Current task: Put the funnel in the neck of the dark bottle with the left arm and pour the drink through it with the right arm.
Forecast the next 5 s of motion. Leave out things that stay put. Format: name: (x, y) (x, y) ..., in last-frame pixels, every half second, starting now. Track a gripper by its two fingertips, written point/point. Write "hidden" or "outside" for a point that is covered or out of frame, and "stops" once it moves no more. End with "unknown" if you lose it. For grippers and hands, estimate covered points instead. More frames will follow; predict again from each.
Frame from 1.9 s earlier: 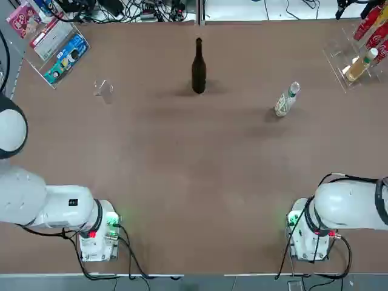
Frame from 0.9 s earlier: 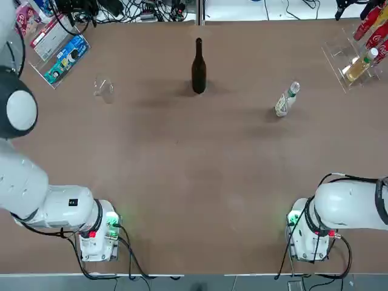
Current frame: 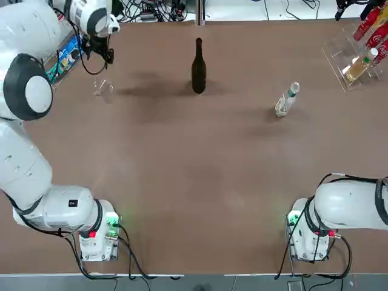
clear funnel: (104, 91) (104, 91) (104, 91) (103, 86) (110, 72) (127, 42) (146, 18) (169, 14) (190, 12) (195, 15) (197, 18)
left gripper: (86, 57)/(111, 62) (85, 74)/(108, 80) (89, 81)/(102, 85) (92, 77)/(102, 80) (100, 65)/(107, 65) (115, 41)/(121, 36) (132, 21)/(136, 13) (153, 18)/(158, 10) (178, 17)/(181, 10) (182, 19)/(185, 12) (186, 24)/(187, 16)
right gripper: (337, 19)/(363, 18) (338, 20)/(363, 19) (338, 20)/(363, 19) (338, 21)/(363, 19) (338, 28)/(359, 26) (338, 46)/(349, 43) (333, 62)/(338, 61) (313, 69)/(317, 83) (303, 78)/(307, 98) (295, 89)/(299, 109) (292, 93)/(296, 113)

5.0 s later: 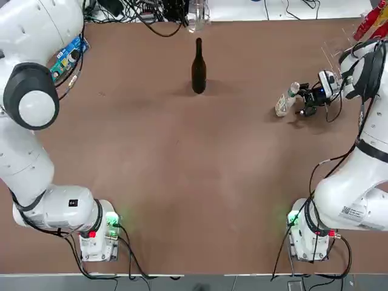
clear funnel: (197, 18) (198, 22) (198, 26) stops
clear plastic drink bottle: (287, 101) (287, 101) (287, 101) (287, 101) (286, 101) (287, 92) (295, 61) (292, 40) (284, 23) (270, 18) (260, 19)
left gripper: (186, 24)/(187, 16) (186, 29)/(188, 21) (187, 34)/(188, 26) (181, 38)/(192, 30) (177, 25)/(194, 10) (161, 20)/(175, 5) (150, 23)/(161, 6) (163, 29)/(167, 13) (176, 38)/(177, 22) (186, 44)/(188, 27) (191, 47)/(194, 27)
right gripper: (292, 93)/(296, 113) (286, 95)/(291, 113) (283, 96)/(287, 113) (283, 97)/(284, 110) (283, 97)/(284, 109) (284, 89)/(284, 100) (290, 59)/(292, 70) (287, 37)/(288, 47) (279, 20)/(280, 28) (265, 12)/(266, 22) (253, 11)/(255, 21)

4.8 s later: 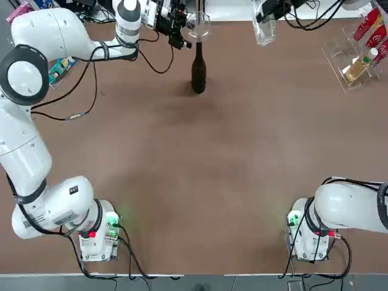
clear plastic drink bottle: (263, 18) (254, 22) (246, 26) (237, 31) (230, 37) (222, 42) (217, 46) (214, 50) (211, 52) (209, 53) (208, 55)
left gripper: (190, 46)/(193, 27) (192, 48)/(196, 28) (194, 49)/(198, 29) (195, 50)/(200, 30) (196, 48)/(201, 31) (197, 47)/(201, 35) stops
right gripper: (256, 10)/(258, 19) (247, 13)/(249, 23) (238, 16)/(240, 27) (230, 21)/(231, 32) (222, 28)/(223, 39) (214, 32)/(216, 44) (208, 36)/(211, 48) (205, 40)/(208, 52) (203, 43)/(206, 54) (201, 45)/(204, 54) (200, 47)/(202, 57)

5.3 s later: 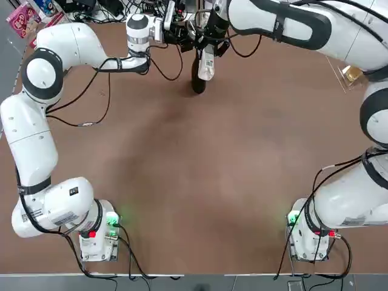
clear plastic drink bottle: (206, 58) (206, 57) (205, 57) (204, 57) (205, 52) (207, 47) (212, 39) (230, 21) (251, 10) (270, 13) (283, 28)
left gripper: (198, 46)/(201, 38) (198, 46)/(201, 38) (198, 46)/(201, 38) (198, 46)/(201, 38) (198, 46)/(201, 38) (198, 46)/(201, 38) (198, 46)/(201, 35) (197, 45)/(201, 27) (187, 43)/(191, 23) (164, 39)/(170, 18) (141, 33)/(148, 14)
right gripper: (199, 48)/(200, 58) (198, 48)/(199, 57) (198, 47)/(199, 57) (198, 47)/(198, 57) (198, 42)/(199, 52) (199, 37)/(200, 48) (203, 30)/(205, 40) (222, 13)/(224, 23) (244, 3)/(246, 12) (265, 7)/(267, 17) (278, 24)/(280, 35)

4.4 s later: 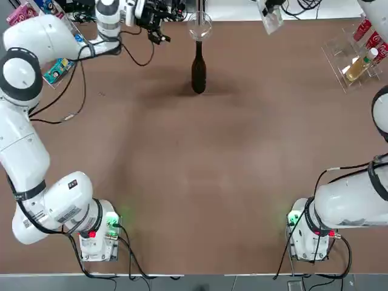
clear plastic drink bottle: (268, 10) (280, 25) (292, 41) (298, 59) (298, 81) (291, 93) (288, 98) (287, 100) stops
left gripper: (169, 40)/(175, 18) (146, 34)/(152, 15) (122, 29)/(130, 12) (97, 22)/(106, 8) (72, 13)/(82, 3) (71, 14)/(82, 5) (77, 19)/(87, 11) stops
right gripper: (262, 4)/(264, 13) (275, 21)/(277, 32) (288, 37)/(290, 50) (293, 57)/(295, 69) (293, 78)/(295, 89) (287, 89)/(289, 101) (285, 94)/(286, 106) (284, 96)/(285, 108) (283, 96)/(285, 110) (282, 95)/(287, 113) (287, 92)/(291, 110)

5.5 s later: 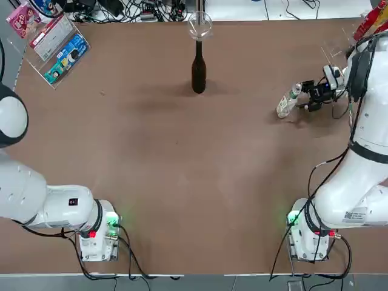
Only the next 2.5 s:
right gripper: (295, 87)/(299, 107) (311, 79)/(316, 92) (325, 65)/(329, 72) (329, 51)/(337, 52) (328, 34)/(348, 36) (339, 18)/(364, 20)

